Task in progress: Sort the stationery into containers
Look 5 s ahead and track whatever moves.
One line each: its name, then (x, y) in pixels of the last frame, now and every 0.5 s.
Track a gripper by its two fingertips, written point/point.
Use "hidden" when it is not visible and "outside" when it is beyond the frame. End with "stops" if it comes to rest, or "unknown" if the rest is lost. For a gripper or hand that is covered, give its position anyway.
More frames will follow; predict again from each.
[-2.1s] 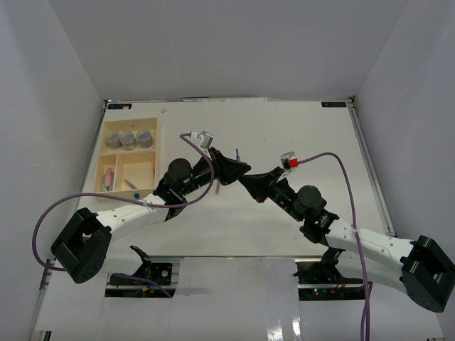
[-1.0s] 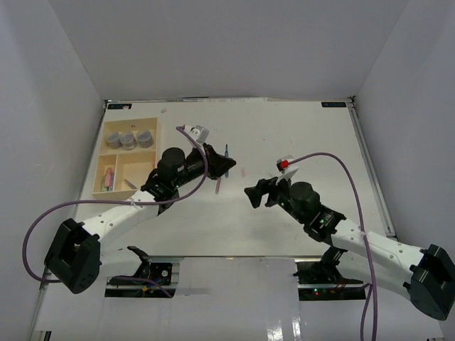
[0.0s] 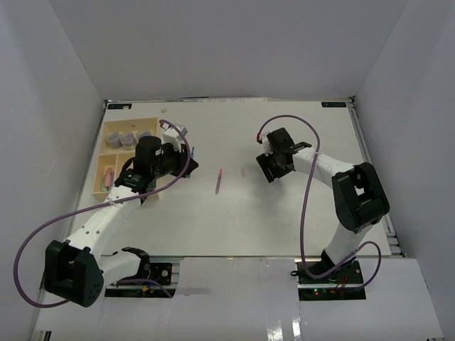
blue highlighter pen: (191, 162) (190, 163) (192, 164) (195, 165) (197, 166) (199, 167) (197, 166) (193, 166) (189, 165) stops
robot's left gripper: (195, 163)/(197, 164) (195, 163)/(197, 164) (195, 163)/(197, 164) (200, 166)/(202, 167) (206, 168)/(207, 169) (207, 168)/(209, 169) (207, 168)/(209, 170) (199, 166)/(201, 167) (194, 165)/(196, 166) stops
robot's right gripper: (269, 179)/(281, 172) (269, 179)/(278, 173) (272, 175)/(273, 174) (258, 163)/(260, 162) (232, 151)/(233, 150) (219, 143)/(220, 142) (215, 147)/(216, 145) (240, 175)/(242, 174) (249, 198)/(250, 196) (247, 204)/(254, 192) (256, 206)/(264, 194)

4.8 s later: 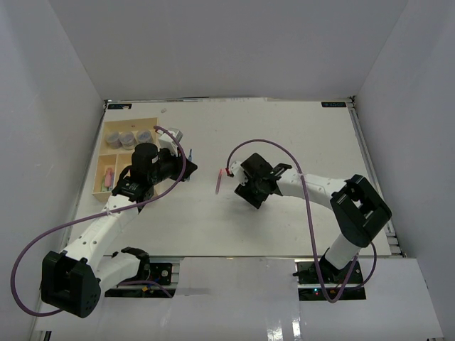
robot's right gripper: (252, 203)/(260, 191) (258, 203)/(267, 192) (259, 201)/(268, 191) (260, 199)/(269, 189) (258, 195)/(267, 185) (257, 189)/(266, 179) (245, 187)/(250, 177) (247, 192)/(251, 182) (247, 195)/(250, 185) (245, 200)/(248, 191) (246, 199)/(248, 193)

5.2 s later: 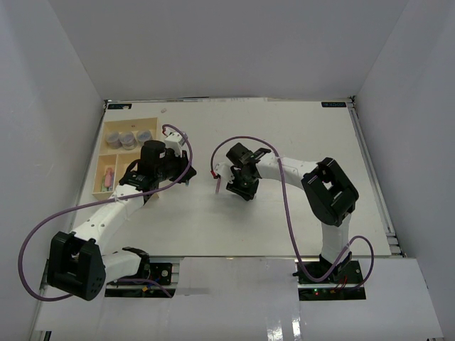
blue highlighter pen: (187, 172) (189, 168) (190, 164) (194, 165) (197, 167) (197, 167) (197, 166) (197, 165) (199, 162) (201, 160) (201, 156)
clear bluish pen cap: hidden hidden (215, 143) (201, 142) (197, 144) (198, 148) (198, 150) (198, 152) (199, 151) (201, 149) (202, 146)
robot's left gripper: (193, 171)/(195, 172) (193, 168)/(195, 169) (196, 162)/(198, 163) (201, 164)/(203, 165) (204, 166)/(206, 168) (205, 166)/(206, 168) (204, 166)/(206, 168) (204, 164)/(206, 166) (208, 160)/(209, 162) (210, 158)/(211, 160) (210, 155)/(211, 157)
robot's right gripper: (246, 199)/(248, 193) (247, 198)/(248, 197) (219, 147)/(220, 145) (200, 133)/(202, 131) (196, 137)/(197, 135) (197, 142)/(198, 140) (197, 144)/(198, 142) (197, 146)/(197, 145) (199, 145)/(200, 144) (200, 144)/(201, 142) (200, 141)/(201, 140)

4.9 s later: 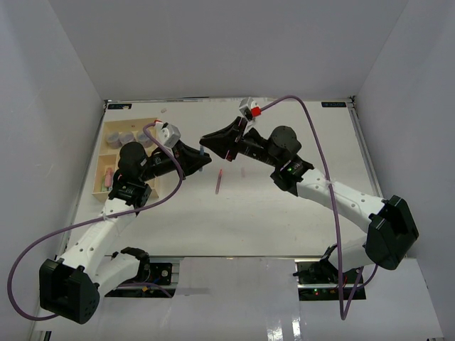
blue highlighter pen: (201, 156) (203, 155) (203, 156) (202, 175) (201, 179) (196, 171) hidden (140, 169) (136, 177) stops
clear bluish pen cap: (202, 146) (203, 145) (204, 146) (205, 164) (204, 165) (197, 156) hidden hidden hidden hidden hidden
robot's left gripper: (210, 155)/(211, 157) (211, 154)/(212, 156) (212, 154)/(213, 156) (210, 172)/(211, 173) (210, 179)/(211, 180) (201, 168)/(202, 169) (150, 158)/(153, 157) (135, 169)/(142, 168) (137, 164)/(153, 160) (140, 148)/(161, 142) (146, 155)/(166, 151)
robot's right gripper: (200, 141)/(201, 140) (200, 141)/(201, 140) (202, 144)/(203, 142) (204, 158)/(205, 156) (205, 174)/(208, 169) (219, 180)/(232, 164) (240, 197)/(255, 182) (245, 203)/(259, 188) (246, 203)/(262, 190) (230, 191)/(249, 181) (211, 190)/(227, 184)

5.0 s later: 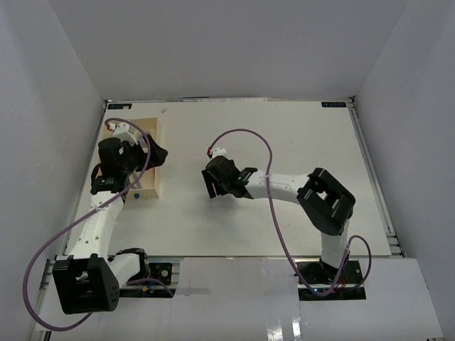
robot's left gripper: (146, 156)/(166, 151) (149, 154)/(168, 151) (150, 154)/(169, 150) (156, 154)/(174, 151) (187, 155)/(201, 156) (207, 152)/(221, 155) (220, 156)/(229, 158) (228, 158)/(232, 160) (230, 159)/(232, 160) stops
robot's right gripper: (211, 189)/(227, 183) (216, 192)/(226, 188) (216, 191)/(226, 187) (222, 188)/(224, 188) (224, 177)/(225, 176) (221, 176)/(222, 175) (221, 173)/(222, 172) (222, 172)/(223, 172) (223, 172)/(224, 172) (224, 171)/(225, 170) (222, 180)/(235, 172)

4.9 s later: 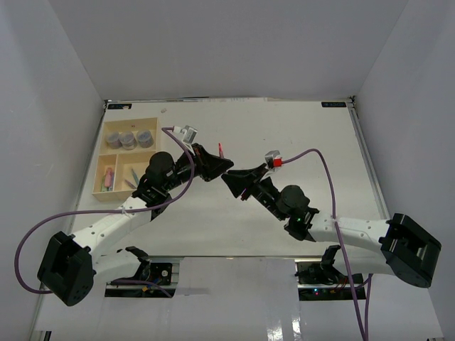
pink highlighter pen: (223, 159) (210, 148) (190, 156) (188, 160) (187, 162) (190, 163) (196, 167) (201, 169) stops
clear pink pen cap: hidden (243, 172) (243, 172) hidden hidden hidden hidden (213, 146) (209, 144) (205, 145) (203, 148)
robot's left gripper: (232, 161)/(233, 162) (219, 150)/(221, 151) (194, 157)/(196, 158) (191, 165)/(194, 166) (192, 165)/(194, 166) (193, 166)/(196, 167) (202, 169)/(204, 171) (208, 170)/(210, 172) stops
robot's right gripper: (222, 174)/(228, 170) (235, 183)/(254, 176) (238, 165)/(257, 162) (239, 171)/(249, 169) (240, 171)/(248, 170) (243, 170)/(245, 170) (237, 154)/(239, 153) (220, 143)/(221, 141) (208, 142)/(209, 140) (204, 144)/(205, 143) (202, 147)/(202, 146)

